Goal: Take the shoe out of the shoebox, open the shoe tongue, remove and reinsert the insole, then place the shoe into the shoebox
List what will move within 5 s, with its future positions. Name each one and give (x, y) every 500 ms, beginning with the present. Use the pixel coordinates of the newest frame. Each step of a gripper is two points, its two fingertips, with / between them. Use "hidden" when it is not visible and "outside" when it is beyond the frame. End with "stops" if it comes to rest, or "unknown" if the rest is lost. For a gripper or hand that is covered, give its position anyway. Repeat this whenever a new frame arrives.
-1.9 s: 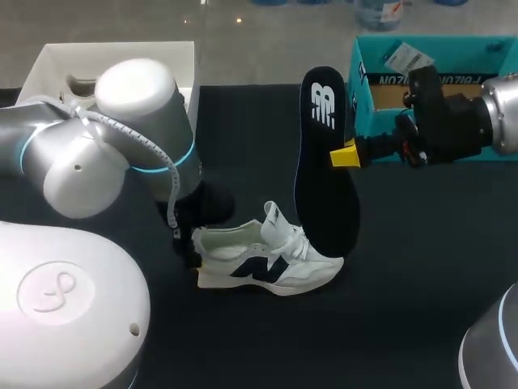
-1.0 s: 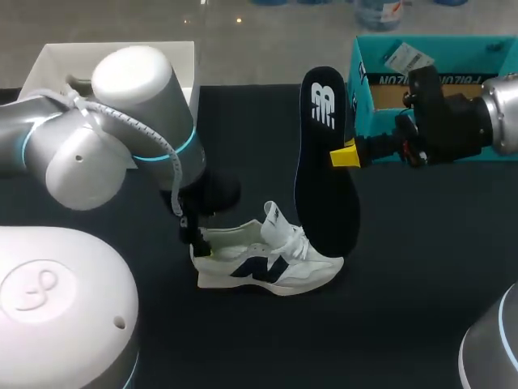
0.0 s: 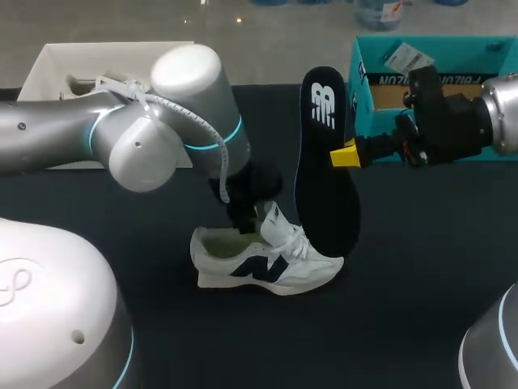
white sneaker: (265, 258) (256, 256) (258, 259) (265, 246) (260, 241) (251, 235) (257, 236) (258, 243) (258, 250) stops
black and blue insole: (326, 165) (326, 165) (326, 165) (326, 165) (326, 165) (326, 165) (326, 165) (326, 165) (326, 165) (337, 156) (347, 147)
robot's left gripper: (252, 218)/(252, 234) (245, 235)/(245, 237) (245, 238)/(245, 240) (257, 218)/(256, 220) (257, 213)/(256, 214) (255, 211)/(253, 212) (267, 209)/(265, 210) (272, 223)/(269, 223) (279, 232)/(276, 232) (309, 211)/(278, 215) (329, 166)/(289, 188)

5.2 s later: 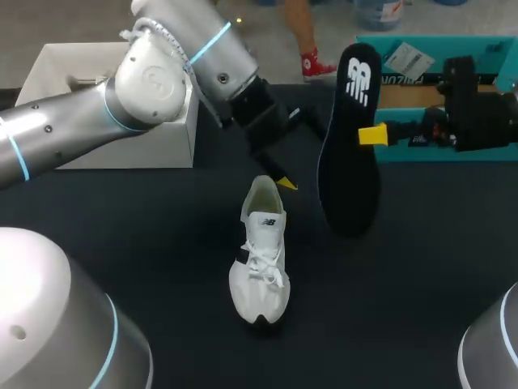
black and blue insole: (351, 143) (401, 127) (406, 122) (401, 120) (388, 118) (371, 115) (363, 117) (362, 121) (350, 123) (336, 125) (329, 126)
robot's left gripper: (335, 159)/(298, 186) (338, 158)/(305, 190) (341, 138)/(315, 174) (335, 124)/(317, 161) (339, 108)/(326, 145) (353, 113)/(346, 143) (354, 124)/(351, 134) (355, 130)/(354, 133) (333, 124)/(332, 127) (323, 128)/(323, 131) (318, 129)/(318, 132)
robot's right gripper: (359, 137)/(359, 137) (412, 123)/(412, 123) (427, 104)/(427, 104) (414, 102)/(414, 102) (397, 102)/(397, 103) (373, 98)/(373, 98) (368, 103)/(368, 104) (370, 98)/(367, 105) (400, 111)/(388, 137) (415, 137)/(406, 167) (411, 142)/(404, 174)

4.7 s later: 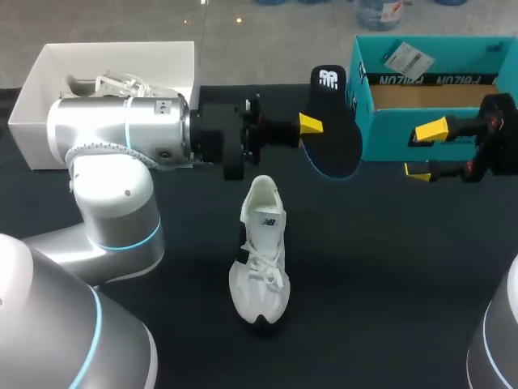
black and blue insole: (331, 126) (328, 127) (326, 128) (323, 129) (320, 126) (322, 127) (325, 129) (327, 140) (328, 150) stops
robot's left gripper: (321, 128)/(321, 131) (317, 133)/(317, 136) (316, 129)/(315, 132) (311, 126)/(310, 130) (308, 123)/(309, 126) (314, 117)/(314, 120) (316, 115)/(317, 116) (316, 117)/(317, 116) (318, 129)/(318, 127) stops
robot's right gripper: (416, 138)/(406, 169) (413, 135)/(406, 167) (412, 136)/(405, 168) (412, 137)/(406, 168) (412, 137)/(406, 168) (413, 137)/(406, 168) (413, 137)/(406, 168) (413, 137)/(406, 168) (412, 133)/(409, 167) (379, 104)/(399, 142) (368, 104)/(408, 132)

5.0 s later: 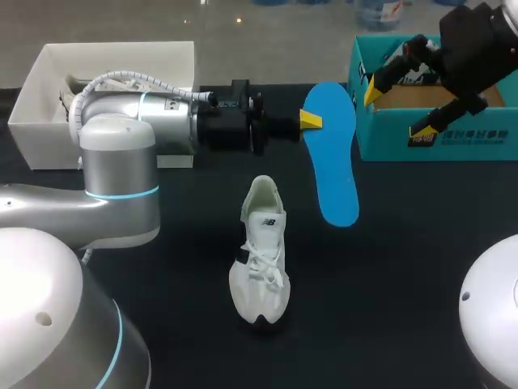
robot's right gripper: (368, 104)/(408, 132) (326, 106)/(377, 119) (305, 116)/(360, 118) (298, 123)/(354, 121) (300, 123)/(355, 122) (296, 118)/(351, 119) (310, 119)/(363, 131) (337, 125)/(379, 139) (351, 127)/(376, 152) (373, 130)/(380, 155) (381, 132)/(380, 159)

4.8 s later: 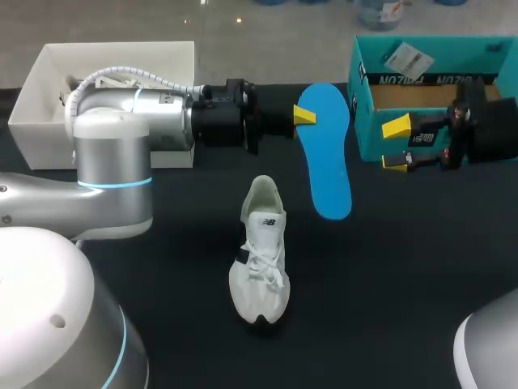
black and blue insole: (325, 148) (325, 140) (324, 130) (320, 117) (319, 109) (319, 104) (320, 105) (319, 108) (315, 112) (321, 113) (328, 117)
robot's left gripper: (315, 123)/(315, 120) (315, 123)/(315, 120) (315, 108)/(316, 106) (310, 105)/(311, 105) (312, 106)/(312, 107) (309, 103)/(309, 106) (309, 105)/(309, 109) (308, 107)/(308, 110) (306, 118)/(305, 121) (312, 120)/(312, 122) (324, 119)/(323, 121)
robot's right gripper: (383, 134)/(383, 161) (381, 129)/(378, 157) (382, 130)/(378, 157) (382, 130)/(378, 157) (382, 129)/(378, 157) (381, 129)/(378, 157) (382, 129)/(378, 157) (382, 129)/(378, 157) (383, 125)/(379, 153) (365, 109)/(365, 138) (340, 108)/(340, 126)

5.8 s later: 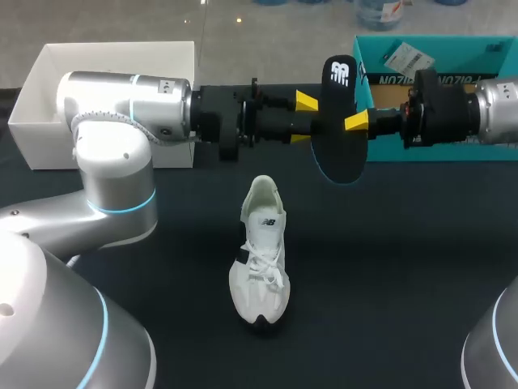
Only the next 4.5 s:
black and blue insole: (339, 122) (346, 112) (353, 101) (343, 76) (321, 60) (308, 60) (298, 72) (282, 91) (265, 109) (251, 129)
robot's left gripper: (316, 107)/(312, 129) (297, 92)/(288, 128) (245, 77)/(235, 112) (219, 65)/(207, 99) (194, 56)/(181, 88) stops
robot's right gripper: (345, 127)/(345, 128) (352, 128)/(352, 130) (363, 112)/(363, 113) (349, 91)/(350, 92) (323, 76)/(324, 77) (316, 75)/(316, 76) (302, 90)/(302, 90) (280, 114)/(280, 114) (273, 122)/(273, 122) (255, 144)/(256, 144)

